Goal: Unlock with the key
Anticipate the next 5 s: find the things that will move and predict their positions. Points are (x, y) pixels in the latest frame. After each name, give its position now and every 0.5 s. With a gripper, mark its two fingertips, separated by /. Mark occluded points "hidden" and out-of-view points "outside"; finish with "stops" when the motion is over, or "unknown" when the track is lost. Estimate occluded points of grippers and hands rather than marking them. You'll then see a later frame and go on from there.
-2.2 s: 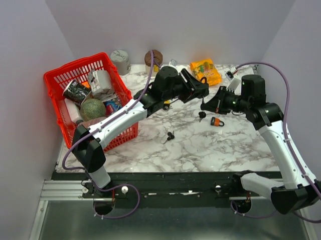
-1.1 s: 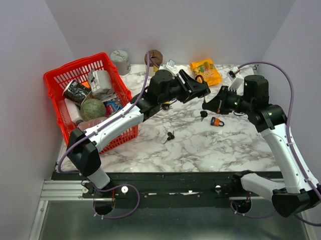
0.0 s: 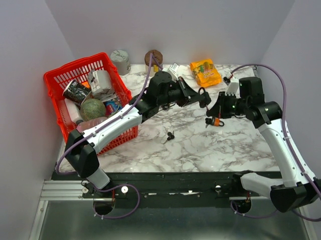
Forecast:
black padlock: (204, 98) (202, 99) (201, 99) (200, 99) (200, 99) (201, 99) (203, 98) (201, 94) (199, 92) (197, 100) (196, 110)
larger black-headed key bunch: (208, 118) (205, 117) (204, 117) (204, 117) (203, 117) (204, 116) (206, 113) (204, 110) (202, 109) (198, 118) (192, 129)
robot's left gripper: (204, 97)/(204, 97) (196, 102)/(207, 94) (196, 104)/(208, 95) (200, 101)/(208, 95) (200, 101)/(208, 95) (202, 102)/(211, 97) (205, 99)/(213, 94) (204, 96)/(210, 91) (204, 91)/(210, 87) (200, 99)/(206, 97) (203, 111)/(205, 111)
robot's right gripper: (208, 113)/(208, 113) (207, 114)/(207, 114) (206, 114)/(206, 114) (205, 114)/(205, 114) (204, 114)/(204, 114) (205, 111)/(205, 111) (208, 107)/(208, 107) (205, 105)/(205, 105) (204, 102)/(205, 102) (209, 93)/(216, 90) (201, 96)/(202, 90)

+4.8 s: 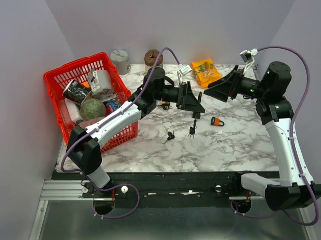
black padlock: (197, 109) (195, 112) (194, 111) (193, 105) (191, 105) (190, 108) (190, 110) (189, 110) (187, 109) (186, 107) (186, 104)
larger black-headed key bunch: (193, 129) (191, 131) (189, 129) (186, 118) (184, 118) (183, 120) (184, 124) (185, 124) (184, 123) (184, 120) (185, 116)
robot's left gripper: (203, 109)/(206, 109) (203, 111)/(204, 111) (198, 110)/(202, 112) (189, 100)/(201, 104) (185, 98)/(197, 103) (183, 102)/(195, 107) (187, 108)/(198, 111) (186, 115)/(196, 116) (181, 112)/(190, 112) (182, 107)/(191, 107) (181, 102)/(191, 102)
robot's right gripper: (204, 92)/(208, 87) (198, 103)/(197, 97) (196, 100)/(196, 98) (198, 92)/(203, 92) (199, 90)/(204, 92) (201, 88)/(210, 93) (217, 89)/(228, 94) (229, 89)/(243, 94) (228, 90)/(242, 95) (226, 90)/(240, 95) (223, 90)/(237, 95)

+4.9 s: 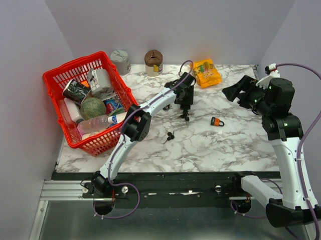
smaller black-headed key bunch: (170, 136) (170, 136) (170, 136) (170, 136) (170, 136) (170, 136) (170, 136) (170, 136) (171, 131) (174, 118) (180, 116)
robot's left gripper: (182, 103)/(191, 103) (180, 100)/(192, 101) (176, 98)/(189, 99) (184, 73)/(199, 74) (154, 92)/(172, 91) (136, 103)/(154, 100) (135, 104)/(152, 102) (134, 104)/(151, 101) (135, 103)/(150, 100) (153, 101)/(167, 100) (174, 103)/(188, 102)
robot's right gripper: (224, 90)/(238, 95) (223, 90)/(237, 95) (223, 93)/(238, 96) (213, 106)/(225, 107) (192, 124)/(199, 126) (174, 131)/(179, 134) (172, 133)/(177, 136) (171, 134)/(175, 136) (172, 135)/(172, 135) (175, 115)/(175, 115) (182, 110)/(182, 110)

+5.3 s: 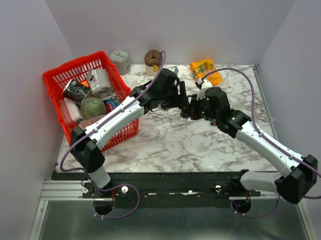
smaller black-headed key bunch: (185, 114) (185, 114) (185, 112) (183, 112) (182, 112) (183, 112) (182, 113) (181, 114) (202, 94) (223, 89) (225, 91)
robot's left gripper: (176, 105)/(190, 104) (184, 105)/(187, 105) (185, 106)/(185, 106) (188, 102)/(188, 102) (188, 102)/(188, 102) (188, 103)/(188, 103) (187, 103)/(187, 103) (184, 100)/(190, 103) (192, 95)/(200, 99) (205, 113)/(217, 117) (208, 121)/(222, 123)
robot's right gripper: (185, 110)/(185, 110) (185, 109)/(185, 109) (183, 109)/(192, 107) (191, 110)/(193, 105) (187, 111)/(187, 108) (184, 111)/(184, 109) (182, 111)/(182, 111) (182, 110)/(182, 110) (201, 92)/(201, 92) (227, 82)/(227, 82) (227, 88)/(227, 88)

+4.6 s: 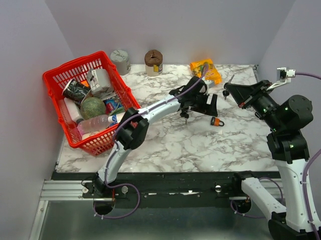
smaller black-headed key bunch: (227, 89) (224, 91) (223, 94) (221, 95) (221, 96) (220, 96) stops
orange padlock: (217, 122) (217, 122) (217, 122) (209, 125) (193, 129) (182, 130) (178, 130) (178, 130) (180, 129) stops
robot's left gripper: (205, 112)/(218, 115) (209, 121)/(223, 123) (210, 121)/(218, 121) (211, 122)/(213, 122) (187, 130)/(189, 130) (166, 133)/(176, 133) (159, 134)/(166, 135) (162, 131)/(167, 132) (172, 134)/(176, 135) (181, 135)/(186, 136) (181, 119)/(195, 123)
robot's right gripper: (228, 85)/(228, 85) (227, 88)/(227, 88) (227, 90)/(227, 90) (226, 90)/(226, 90) (224, 92)/(224, 92) (222, 93)/(222, 93) stops

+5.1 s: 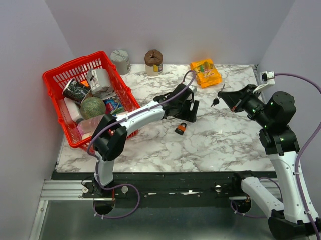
smaller black-headed key bunch: (218, 97) (221, 98) (221, 97) (219, 97) (222, 97) (217, 104) (209, 113) (201, 122) (197, 122) (197, 120) (196, 119)
orange padlock: (181, 129) (181, 129) (181, 129) (181, 129) (182, 129) (186, 121) (191, 113) (195, 104) (196, 103) stops
robot's left gripper: (182, 117)/(196, 121) (175, 125)/(187, 128) (177, 127)/(187, 130) (178, 129)/(186, 132) (180, 130)/(187, 132) (199, 101)/(206, 98) (196, 104)/(202, 100) stops
robot's right gripper: (221, 93)/(221, 93) (223, 94)/(223, 94) (223, 94)/(223, 94) (222, 93)/(222, 93) (225, 93)/(225, 93) (216, 104)/(216, 104) (202, 119)/(202, 119) (201, 121)/(201, 121) (199, 119)/(199, 119) (198, 116)/(198, 116) (198, 115)/(198, 115)

